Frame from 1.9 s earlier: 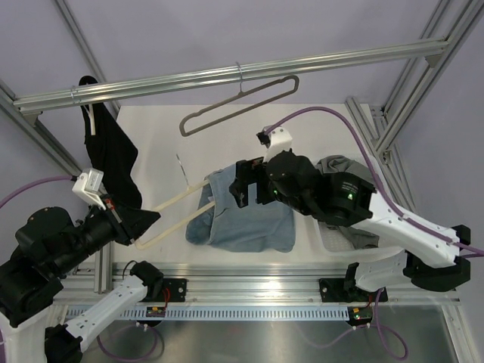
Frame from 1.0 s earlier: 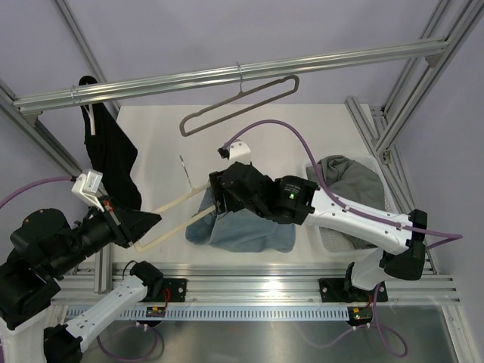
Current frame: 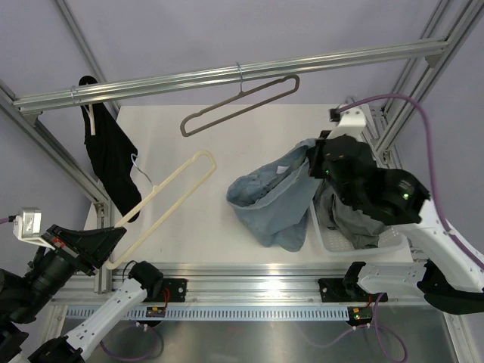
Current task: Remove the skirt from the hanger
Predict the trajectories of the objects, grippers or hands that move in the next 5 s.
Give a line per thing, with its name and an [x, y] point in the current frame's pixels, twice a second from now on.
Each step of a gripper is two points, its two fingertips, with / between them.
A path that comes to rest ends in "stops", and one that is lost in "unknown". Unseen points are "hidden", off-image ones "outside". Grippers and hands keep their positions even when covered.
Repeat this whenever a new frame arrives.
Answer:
blue denim skirt: [276, 193] [351, 164] [375, 179] [358, 202] [357, 205] stops
cream hanger: [161, 206] [172, 202] [178, 199] [181, 198] [209, 189] [237, 166] [263, 131] [276, 110] [279, 108] [274, 103] [273, 104]
robot's left gripper: [124, 226]/[124, 226] [140, 216]/[140, 216] [146, 213]/[146, 213] [151, 213]/[151, 213] [182, 202]/[183, 203] [206, 158]/[206, 159] [235, 128]/[235, 128] [245, 110]/[245, 110] [248, 109]/[249, 109] [217, 119]/[240, 126] [111, 144]/[145, 138]
robot's right gripper: [313, 150]/[313, 150] [424, 81]/[424, 81] [380, 122]/[380, 122] [360, 160]/[360, 160] [327, 191]/[353, 199] [334, 178]/[361, 189] [343, 180]/[371, 191] [346, 183]/[374, 193] [347, 184]/[375, 194] [345, 185]/[373, 195] [337, 184]/[364, 192]

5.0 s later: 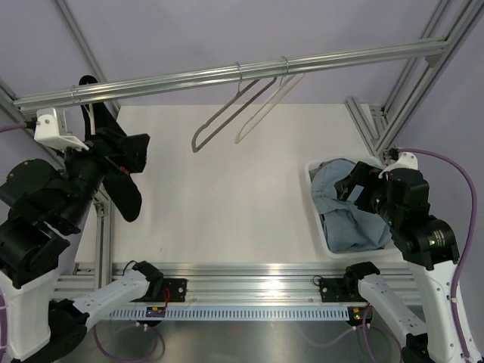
black skirt: [113, 153] [110, 150] [112, 152] [115, 151] [112, 152] [110, 154] [107, 166] [115, 167] [127, 164] [132, 165] [137, 155]
cream hanger: [92, 123] [93, 122] [93, 122] [93, 122] [92, 121] [89, 123] [86, 132] [93, 131] [105, 126] [114, 126] [123, 116]
robot's left gripper: [114, 139]/[147, 134] [95, 162]/[131, 156] [72, 157]/[112, 149] [104, 167]/[118, 165] [95, 150]/[105, 147] [101, 155]/[104, 154] [94, 150]/[96, 149] [95, 133]/[97, 132] [103, 128]/[105, 127] [101, 147]/[103, 146] [113, 135]/[115, 135]

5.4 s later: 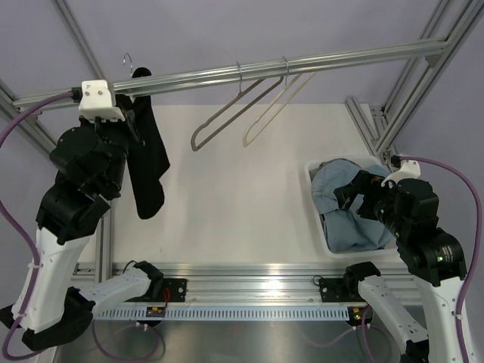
black skirt: [141, 147] [158, 176] [176, 218] [194, 241] [203, 246] [200, 244] [214, 242] [235, 234] [242, 232] [241, 234] [240, 237]
cream hanger: [130, 108] [151, 138] [184, 187] [207, 217] [215, 222] [212, 221] [222, 221] [236, 215] [243, 213] stops
robot's left gripper: [127, 111]/[130, 111] [151, 146]/[153, 146] [166, 198]/[167, 199] [178, 224]/[179, 225] [180, 228]/[180, 228] [178, 224]/[179, 225] [170, 218]/[184, 232] [171, 225]/[186, 241] [172, 227]/[188, 244] [173, 225]/[189, 244] [185, 234]/[187, 237]
robot's right gripper: [337, 190]/[364, 196] [337, 191]/[365, 196] [310, 188]/[332, 189] [249, 195]/[265, 193] [216, 199]/[231, 197] [212, 203]/[214, 203] [222, 203]/[222, 203] [238, 197]/[238, 197] [245, 194]/[245, 194] [249, 196]/[249, 196] [246, 198]/[246, 198]

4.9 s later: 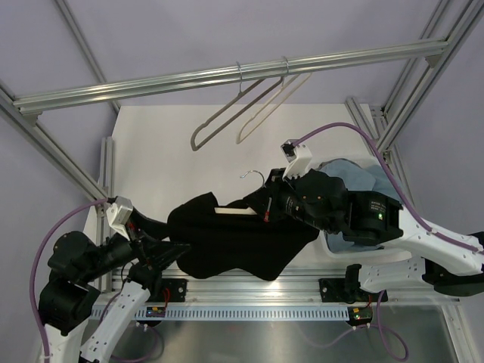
black skirt: [240, 237] [235, 236] [229, 236] [224, 214] [249, 232] [264, 243] [253, 263] [245, 251] [241, 263] stops
cream hanger: [244, 216] [251, 210] [260, 203] [288, 212] [274, 230] [278, 240] [271, 246] [287, 257] [264, 255] [285, 245] [258, 216]
robot's left gripper: [181, 228]/[190, 244] [182, 232]/[182, 232] [162, 225]/[162, 225] [170, 227]/[183, 240] [163, 222]/[181, 237] [179, 219]/[192, 235] [177, 220]/[191, 236] [178, 217]/[191, 233] [178, 220]/[192, 236] [184, 219]/[194, 234] [180, 213]/[191, 221]
robot's right gripper: [246, 198]/[246, 198] [253, 197]/[253, 197] [279, 193]/[279, 193] [286, 181]/[287, 181] [272, 198]/[272, 198] [272, 208]/[272, 207] [263, 210]/[263, 210] [263, 213]/[263, 213] [244, 218]/[244, 218] [263, 210]/[264, 210] [263, 191]/[263, 191]

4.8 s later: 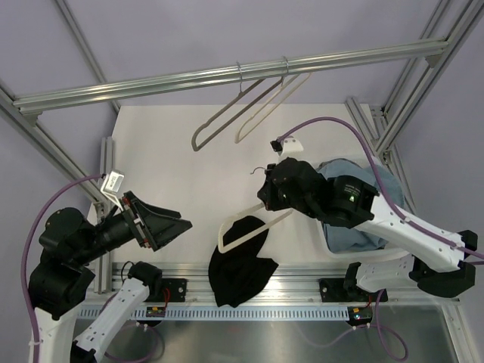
cream hanger: [259, 219] [252, 211] [239, 207] [229, 208] [227, 208] [222, 202] [203, 197] [184, 190] [176, 184] [171, 180] [168, 173]
robot's left gripper: [181, 213]/[191, 221] [185, 210]/[196, 216] [187, 208]/[200, 214] [195, 213]/[197, 214] [195, 214]/[196, 215] [197, 208]/[197, 208] [181, 207]/[182, 207] [170, 198]/[170, 198] [167, 188]/[167, 188] [165, 185]/[165, 185] [160, 177]/[161, 177]
robot's right gripper: [261, 193]/[261, 193] [257, 183]/[257, 183] [242, 179]/[242, 179] [234, 180]/[234, 180] [236, 186]/[267, 181] [312, 191]/[331, 189] [334, 196]/[347, 196] [344, 202]/[355, 203] stops

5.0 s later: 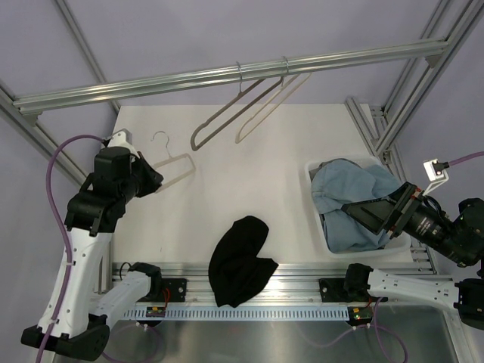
cream hanger: [168, 172] [165, 148] [159, 151] [177, 140] [203, 124] [217, 114] [218, 115] [215, 118] stops
grey hanger: [237, 110] [237, 110] [237, 110] [239, 111] [243, 111] [254, 109] [255, 108] stops
robot's left gripper: [160, 177]/[161, 177] [155, 157]/[155, 156] [138, 177]/[139, 177] [152, 170]/[153, 170] [180, 138]/[181, 138] [183, 126]/[184, 126] [181, 127]/[181, 127] [180, 139]/[181, 140] [170, 146]/[187, 152] [158, 163]/[179, 161] [161, 190]/[179, 183]
robot's right gripper: [342, 204]/[353, 205] [340, 206]/[351, 206] [335, 206]/[349, 205] [330, 207]/[345, 205] [330, 207]/[345, 205] [328, 208]/[344, 206] [328, 208]/[344, 206] [320, 207]/[336, 205] [304, 213]/[325, 211] [284, 224]/[309, 221] [252, 247]/[277, 242]

